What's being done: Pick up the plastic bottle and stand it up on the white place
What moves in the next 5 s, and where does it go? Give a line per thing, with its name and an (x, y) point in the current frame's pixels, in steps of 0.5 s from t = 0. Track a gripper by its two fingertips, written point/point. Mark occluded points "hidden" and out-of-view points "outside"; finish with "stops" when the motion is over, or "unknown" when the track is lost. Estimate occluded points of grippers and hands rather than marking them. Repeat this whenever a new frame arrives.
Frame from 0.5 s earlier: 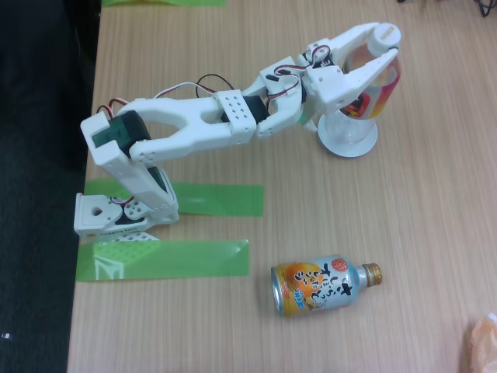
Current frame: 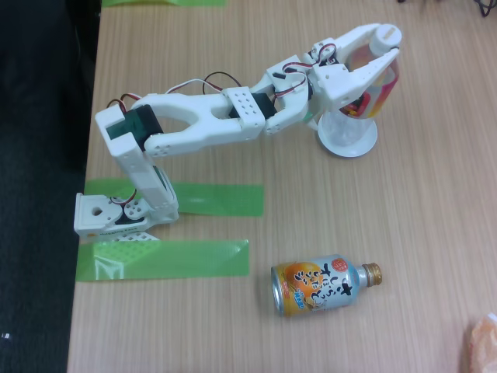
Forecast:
gripper: (400, 47)/(390, 34) (402, 48)/(392, 35) (402, 48)/(388, 28) (399, 49)/(371, 8) (404, 56)/(376, 14) (408, 62)/(381, 19) (414, 55)/(387, 11) (412, 25)/outside outside outside (265, 49)/outside

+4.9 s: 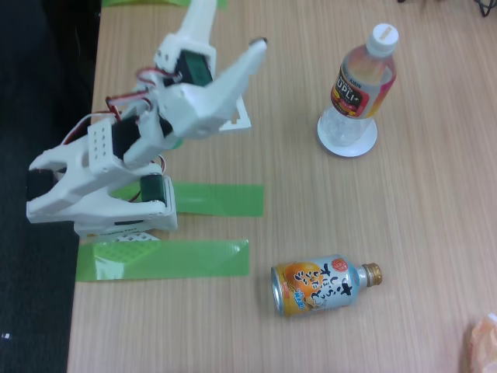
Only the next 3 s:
gripper: (263, 35)/outside (224, 64)/(178, 19) (121, 55)/(110, 52) (125, 82)/(125, 82) (38, 107)/(37, 107) stops

